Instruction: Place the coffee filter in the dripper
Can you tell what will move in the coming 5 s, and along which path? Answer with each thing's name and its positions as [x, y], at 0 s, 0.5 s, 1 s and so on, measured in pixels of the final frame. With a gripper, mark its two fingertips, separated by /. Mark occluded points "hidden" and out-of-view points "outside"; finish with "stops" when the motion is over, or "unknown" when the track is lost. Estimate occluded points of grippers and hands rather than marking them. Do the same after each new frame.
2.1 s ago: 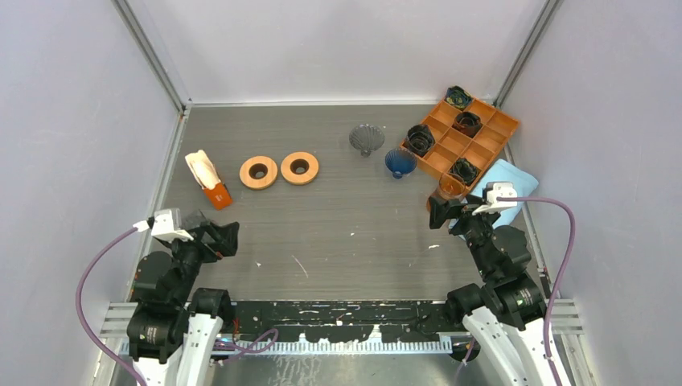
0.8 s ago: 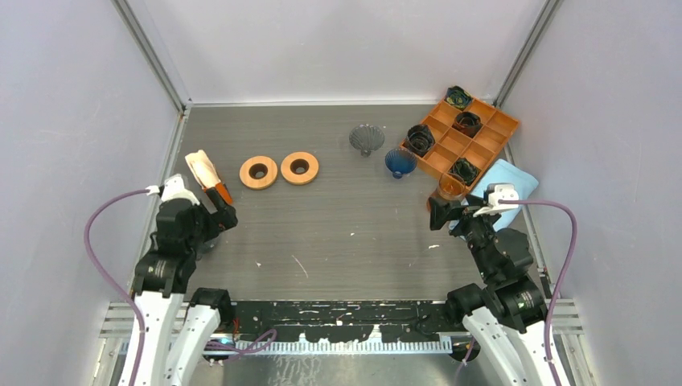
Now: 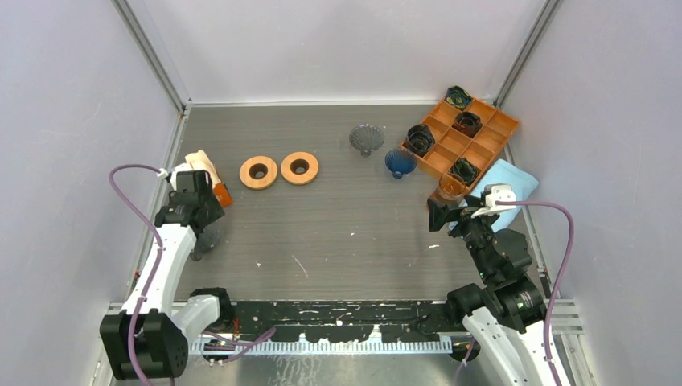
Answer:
glass carafe with handle: [204, 237] [204, 237] [211, 244] [223, 248] [255, 248] [303, 231] [338, 225] [344, 228] stops
robot's left gripper: [199, 220]/[214, 212] [202, 227]/[211, 221] [209, 228]/[210, 227] [223, 234]/[224, 233] [259, 235]/[260, 234] [316, 217]/[318, 217] [348, 224]/[349, 225] [353, 231]/[354, 233] [349, 228]/[352, 238] [336, 203]/[350, 227] [281, 178]/[311, 186]

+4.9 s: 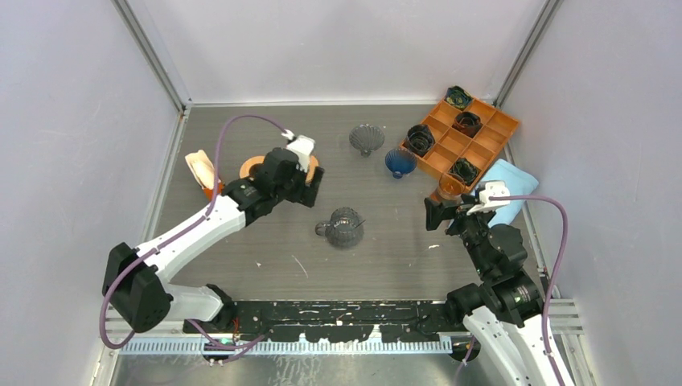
wooden ring holder: [258, 172] [258, 172] [258, 172] [258, 172] [259, 172] [260, 173] [263, 167] [285, 181] [316, 200] [332, 209] [344, 215]
robot's left gripper: [290, 180]/[317, 191] [257, 177]/[285, 174] [242, 169]/[266, 165] [238, 174]/[256, 171] [241, 178]/[256, 176] [243, 177]/[255, 174] [243, 169]/[255, 166] [266, 184]/[279, 183] [300, 199]/[312, 202] [321, 210]/[333, 214] [328, 206]/[339, 211]

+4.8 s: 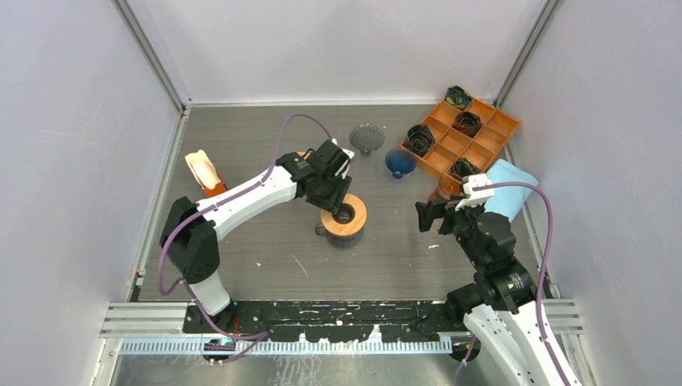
robot's left gripper: [326, 207]/[338, 212] [329, 207]/[341, 212] [328, 208]/[340, 213] [328, 207]/[340, 212] [327, 199]/[347, 208] [295, 192]/[323, 199] [271, 201]/[303, 203] [273, 210]/[304, 209] [276, 212]/[306, 209] [276, 213]/[305, 208] [277, 211]/[306, 203]
robot's right gripper: [417, 202]/[450, 196] [416, 202]/[449, 196] [416, 203]/[449, 196] [414, 203]/[447, 196] [409, 183]/[442, 176] [385, 157]/[415, 152] [381, 135]/[404, 136] [376, 133]/[391, 135] [375, 137]/[379, 137] [372, 136]/[374, 137] [372, 131]/[374, 131]

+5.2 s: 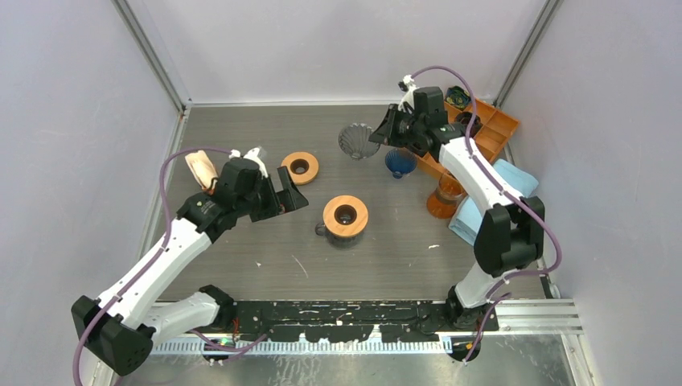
clear grey ribbed dripper: [359, 141] [351, 168] [345, 197] [344, 202] stops
robot's left gripper: [278, 210]/[306, 201] [284, 205]/[308, 193] [295, 202]/[315, 189] [305, 203]/[322, 192] [314, 205]/[327, 197] [323, 209]/[332, 203] [330, 211]/[332, 210] stops
robot's right gripper: [370, 139]/[372, 139] [364, 163]/[366, 163] [354, 193]/[356, 193] [355, 194]/[357, 194] stops

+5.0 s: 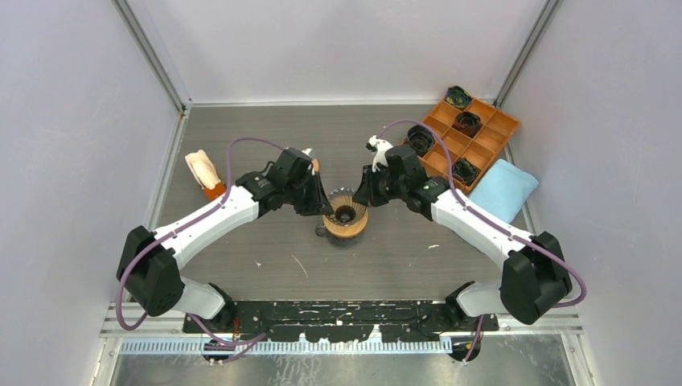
robot's left gripper: [329, 212]/[332, 212] [326, 214]/[333, 212] [312, 211]/[331, 208] [255, 200]/[281, 193] [218, 189]/[242, 179] [201, 177]/[214, 168] [201, 170]/[208, 165] [204, 172]/[209, 168] [205, 174]/[210, 171] [208, 171]/[209, 171] [203, 164]/[203, 164]
robot's right gripper: [354, 200]/[356, 199] [357, 206]/[363, 205] [352, 196]/[366, 193] [367, 182]/[394, 175] [394, 184]/[427, 176] [404, 189]/[438, 183] [411, 187]/[446, 182] [412, 186]/[448, 182] [411, 187]/[447, 182] stops

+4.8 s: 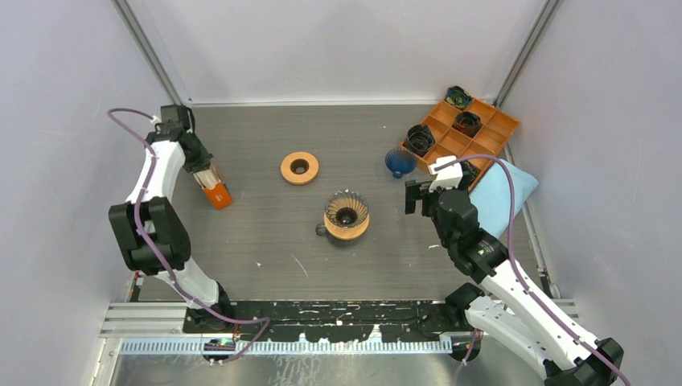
white paper coffee filter: [205, 172] [206, 163] [241, 162] [280, 162] [307, 161] [309, 157] [310, 156] [309, 159] hidden hidden hidden
robot's left gripper: [206, 168]/[206, 168] [199, 155]/[200, 154] [231, 153]/[232, 152] [278, 156]/[278, 156] [304, 154]/[305, 154] [307, 148]/[307, 148] [310, 150]/[310, 150] [312, 152]/[312, 151] [301, 153]/[310, 146] [289, 162]/[305, 150] [310, 172]/[326, 159]
robot's right gripper: [409, 187]/[444, 182] [398, 183]/[432, 173] [379, 174]/[410, 158] [347, 182]/[374, 161] [319, 185]/[344, 161] [312, 171]/[334, 150] [310, 164]/[327, 148] [318, 153]/[322, 149] [320, 156]/[320, 156] [332, 152]/[332, 152] [338, 159]/[338, 159]

